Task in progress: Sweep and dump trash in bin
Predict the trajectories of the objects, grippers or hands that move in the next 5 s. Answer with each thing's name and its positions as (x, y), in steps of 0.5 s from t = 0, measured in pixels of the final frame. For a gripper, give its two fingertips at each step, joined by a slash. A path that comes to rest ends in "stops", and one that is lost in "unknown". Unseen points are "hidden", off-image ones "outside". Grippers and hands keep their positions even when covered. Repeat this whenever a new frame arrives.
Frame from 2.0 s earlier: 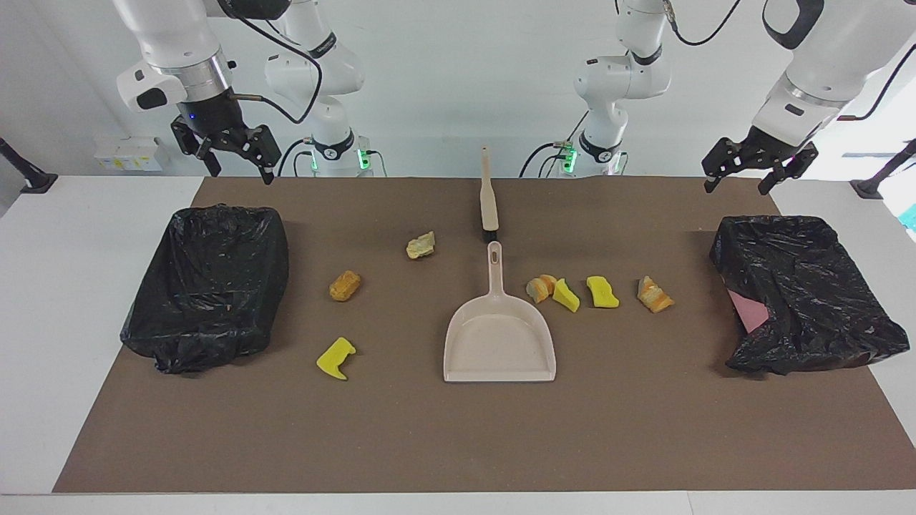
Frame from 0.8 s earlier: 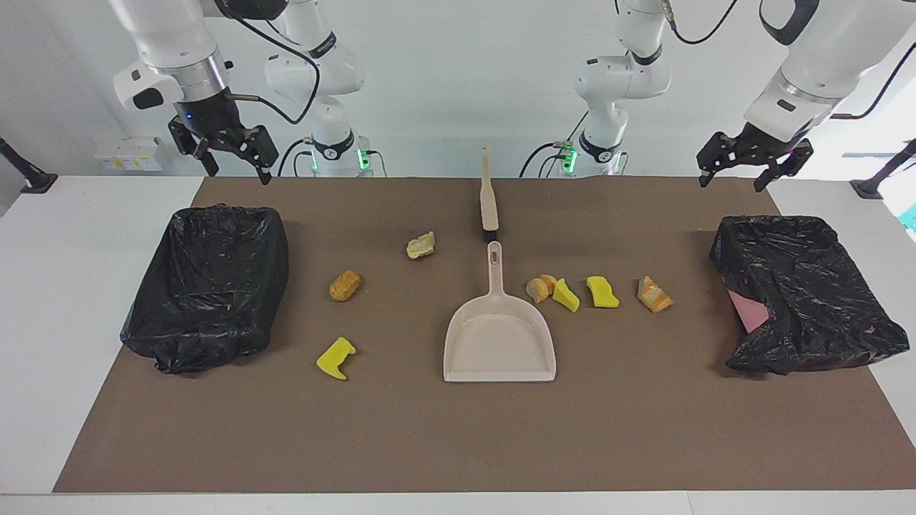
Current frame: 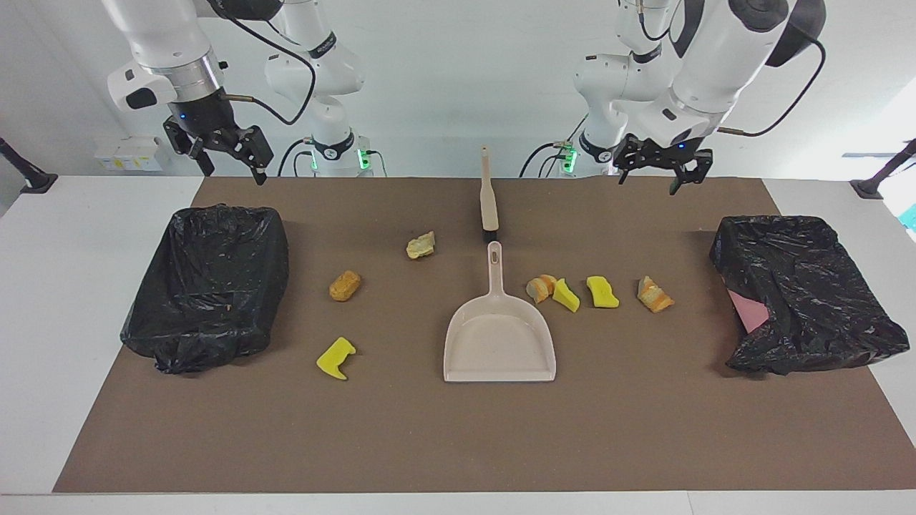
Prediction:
beige hand brush: (488, 202) (488, 202) (488, 202) (488, 202) (488, 202) (487, 202) (491, 204) (519, 212) (571, 233) (630, 255) (676, 275)
robot's left gripper: (620, 182)/(667, 191) (542, 187)/(584, 195) (490, 186)/(527, 191) (470, 184)/(503, 188) (465, 177)/(497, 180) (474, 180)/(489, 181) (480, 181)/(489, 181) (502, 184)/(511, 183) (552, 205)/(561, 204) (610, 230)/(620, 228) (658, 251)/(668, 250)
robot's right gripper: (212, 173)/(260, 181) (212, 173)/(260, 181) (212, 173)/(261, 181) (212, 173)/(261, 181) (213, 173)/(261, 181) (219, 175)/(267, 182) (265, 199)/(312, 206) (351, 229)/(394, 237) (419, 250)/(459, 258) (469, 262)/(508, 267) (473, 269)/(512, 270)

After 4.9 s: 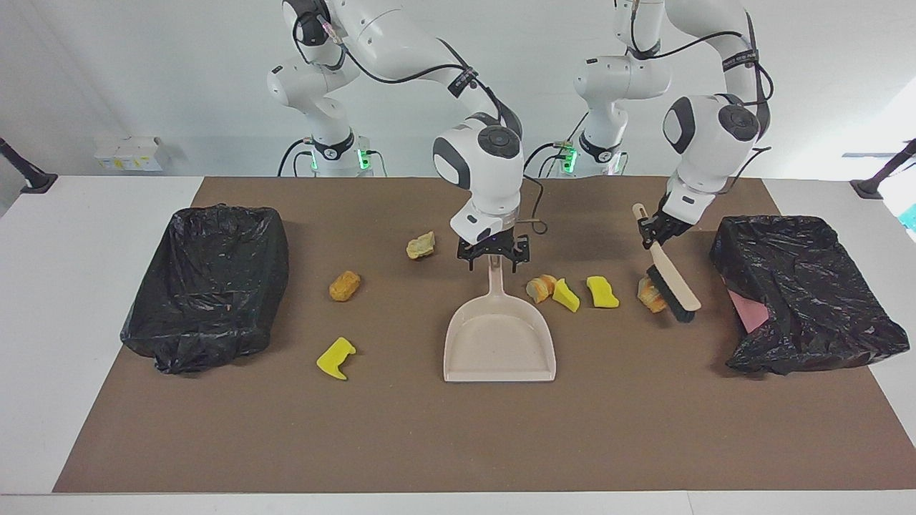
beige dustpan: (498, 329) (498, 329) (495, 329) (498, 332) (492, 330) (473, 318) (459, 302) (458, 296) stops
beige hand brush: (670, 273) (695, 280) (676, 285) (645, 285) (620, 284) (609, 282) (600, 279) (583, 275) (544, 268) (498, 264) (474, 260)
small golden croissant piece: (541, 288) (541, 288) (541, 288) (541, 288) (540, 287) (536, 286) (529, 284) (518, 281) (495, 277) (476, 275) (469, 275)
yellow sponge scrap: (565, 295) (565, 295) (565, 295) (562, 296) (558, 296) (551, 296) (543, 294) (522, 295) (479, 300) (459, 309) (451, 311)
yellow L-shaped sponge scrap: (603, 292) (603, 292) (603, 292) (590, 291) (578, 291) (567, 293) (560, 292) (544, 296) (510, 306) (486, 309) (477, 310)
striped orange bread piece: (654, 295) (654, 295) (650, 293) (623, 292) (600, 291) (588, 290) (580, 289) (564, 290) (528, 295) (500, 293) (488, 291)
robot's left gripper: (648, 248)/(658, 246) (674, 254)/(683, 253) (654, 258)/(664, 257) (622, 260)/(632, 259) (600, 260)/(610, 259) (590, 259)/(599, 258) (580, 257)/(590, 255) (563, 253)/(571, 251) (516, 247)/(525, 245) (477, 244)/(487, 244) (454, 230)/(463, 231)
robot's right gripper: (473, 269)/(512, 271) (471, 270)/(509, 270) (483, 273)/(496, 272) (481, 274)/(495, 272) (442, 277)/(454, 272) (418, 280)/(426, 271) (393, 289)/(396, 277) stops

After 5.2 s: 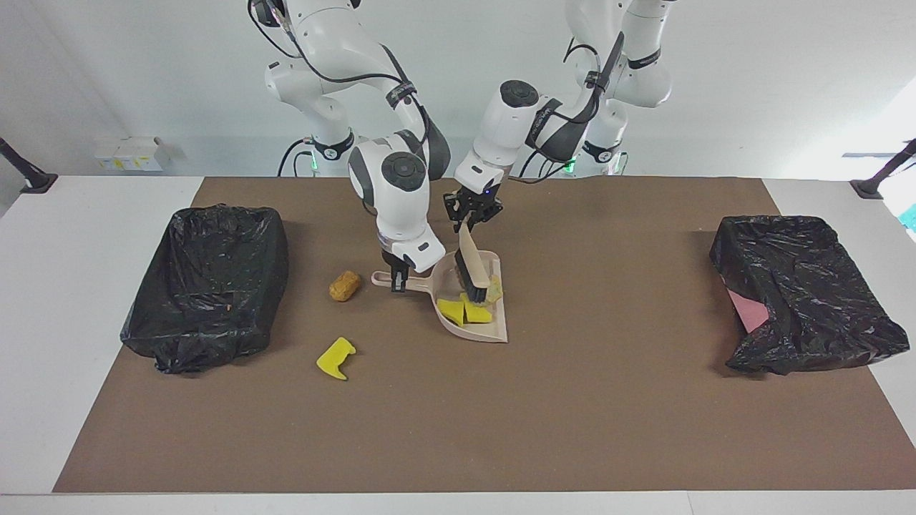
beige dustpan: (461, 293) (450, 299) (403, 293) (328, 272) (253, 249) (196, 238) (163, 239) (152, 234) (147, 226) (135, 219) (124, 209)
beige hand brush: (469, 259) (505, 250) (508, 240) (498, 225) (493, 219) stops
small golden croissant piece: (469, 275) (460, 279) (420, 270) (351, 249) (277, 226) (220, 217) (189, 221) (199, 225) (233, 232) (245, 237) (245, 237)
yellow sponge scrap: (451, 310) (441, 317) (392, 310) (313, 290) (232, 265) (174, 253) (149, 255) (153, 254) (164, 252) (169, 253) (175, 272)
yellow L-shaped sponge scrap: (477, 310) (465, 316) (420, 311) (342, 292) (262, 266) (205, 253) (186, 255) (190, 254) (196, 254) (198, 258) (187, 263)
striped orange bread piece: (487, 290) (475, 297) (433, 291) (358, 270) (278, 243) (221, 232) (212, 247) (226, 262) stops
robot's left gripper: (455, 232)/(465, 233) (485, 225)/(495, 224) (498, 215)/(508, 214) (480, 200)/(489, 200) (480, 199)/(492, 198) (491, 220)/(524, 214) (519, 259)/(553, 253) (555, 285)/(592, 282) (596, 280)/(638, 283) (639, 262)/(683, 265) (675, 234)/(722, 234)
robot's right gripper: (399, 293)/(400, 281) (388, 298)/(389, 286) (345, 291)/(348, 279) (250, 263)/(256, 251) (165, 241)/(172, 229) (106, 225)/(115, 214) (68, 220)/(75, 208) (70, 217)/(76, 204) (58, 193)/(65, 179) (52, 182)/(59, 168) (42, 166)/(48, 151)

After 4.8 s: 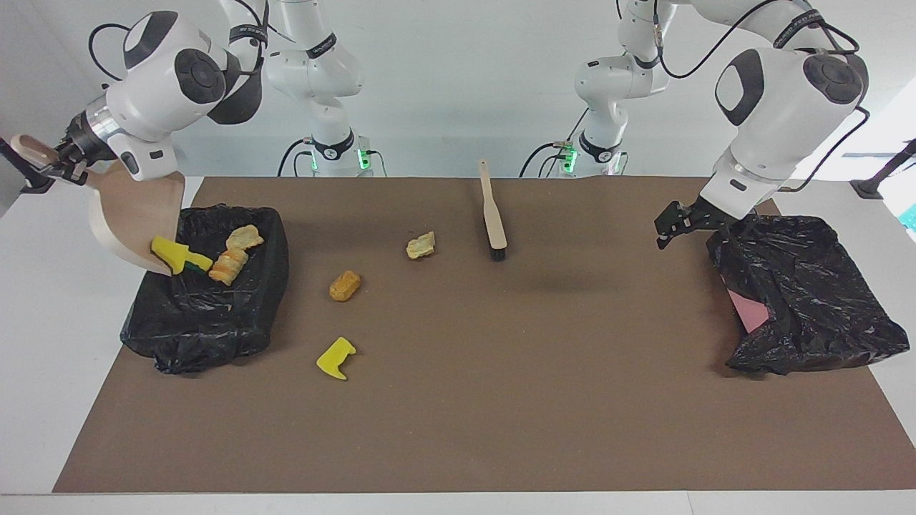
beige dustpan: (129, 213) (116, 202) (155, 214) (193, 204) (189, 181) (182, 164) (205, 192) (263, 229) (344, 270) (434, 298) (497, 310)
yellow sponge scrap: (170, 253) (182, 300) stops
yellow L-shaped sponge scrap: (195, 262) (175, 266) (206, 288) (220, 288) (211, 286) stops
robot's left gripper: (663, 245)/(709, 247) (695, 225)/(743, 224) (698, 213)/(746, 212) (692, 210)/(741, 211) stops
robot's right gripper: (48, 172)/(54, 157) (34, 158)/(40, 143) (72, 167)/(81, 153) (123, 153)/(135, 142) (108, 130)/(121, 121) (114, 102)/(128, 94) (149, 122)/(165, 117) (232, 152)/(249, 150) (334, 195)/(350, 195) (426, 229)/(440, 228) (485, 244)/(499, 242)

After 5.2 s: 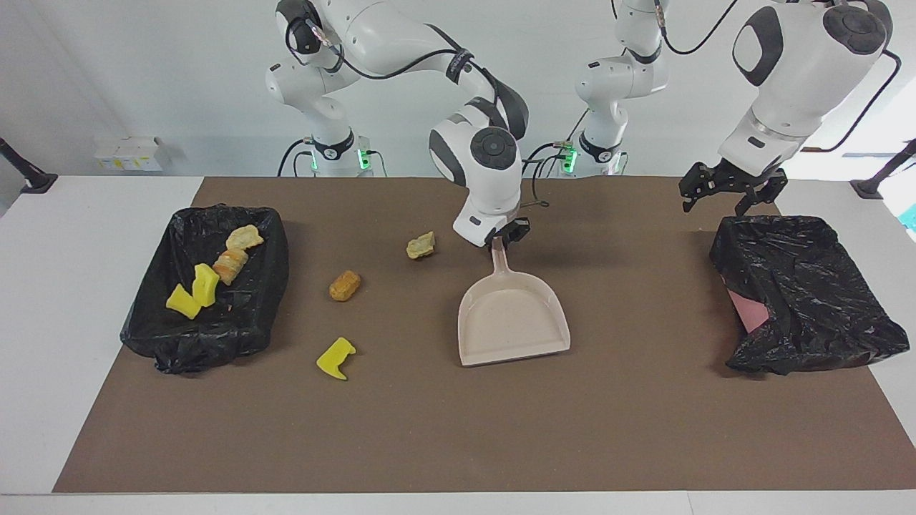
beige dustpan: (511, 313) (509, 323) (503, 332) (502, 336) (502, 338) (502, 338) (502, 338) (502, 338) (502, 338) (503, 340) (523, 344)
beige hand brush: hidden hidden hidden hidden hidden (492, 217) (492, 217) (492, 217) (492, 217) (491, 217) (475, 207)
robot's left gripper: (689, 210)/(738, 213) (693, 220)/(743, 223) (677, 236)/(726, 242) (645, 256)/(693, 264) (624, 274)/(671, 283) (586, 291)/(630, 300) (525, 295)/(567, 297) (480, 293)/(518, 291) (475, 288)/(501, 286) (486, 287)/(498, 286) (499, 288)/(512, 287)
robot's right gripper: (490, 250)/(503, 248) (489, 262)/(502, 260) (486, 268)/(499, 267) (487, 276)/(500, 274) (480, 272)/(505, 270) (475, 220)/(501, 218) (472, 178)/(494, 175) (474, 180)/(493, 177) (475, 182)/(492, 179) (478, 182)/(487, 181) (475, 172)/(484, 171)

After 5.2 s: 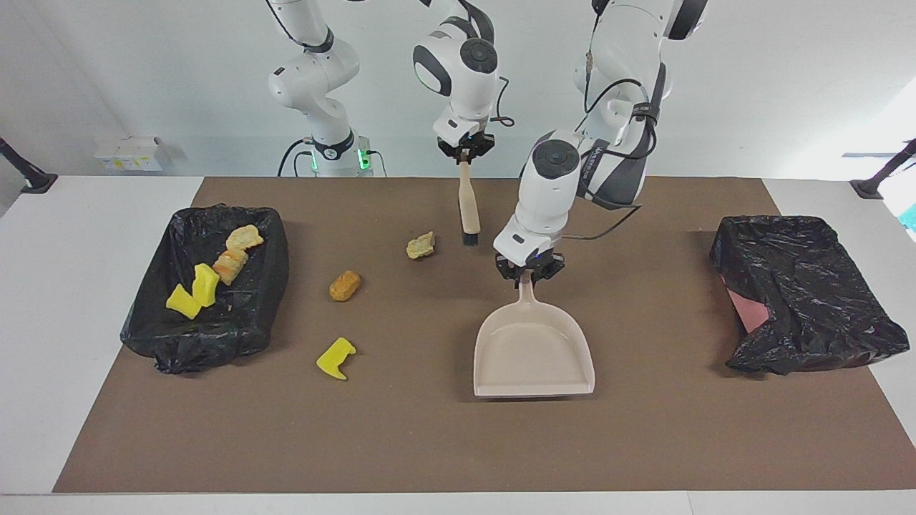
beige dustpan: (532, 346) (566, 349) (560, 335) (555, 317) (542, 287) (521, 270) (509, 264) (507, 264) (509, 269) (523, 279) (535, 282)
beige hand brush: (468, 202) (414, 207) (412, 225) (412, 248) (417, 263) (407, 242) (415, 233) (439, 241) (452, 252) (381, 261) (334, 262)
pale yellow bread chunk: (421, 246) (421, 246) (423, 247) (430, 251) (438, 254) (434, 252) (435, 254) (454, 260) (479, 269) (496, 275) (508, 276)
robot's left gripper: (516, 287)/(529, 287) (575, 282)/(589, 286) (595, 288)/(606, 298) (616, 290)/(622, 302) (599, 273)/(601, 284) (568, 253)/(571, 263) (556, 246)/(559, 255) (554, 244)/(558, 253) (554, 250)/(558, 259) (567, 262)/(572, 271) (594, 269)/(599, 279)
robot's right gripper: (461, 163)/(470, 163) (421, 164)/(430, 167) (413, 181)/(421, 185) (433, 210)/(441, 214) (442, 231)/(451, 236) (423, 196)/(433, 201) (414, 182)/(423, 184) (453, 199)/(463, 200) (458, 208)/(468, 209) (389, 217)/(399, 220) (336, 211)/(346, 215)

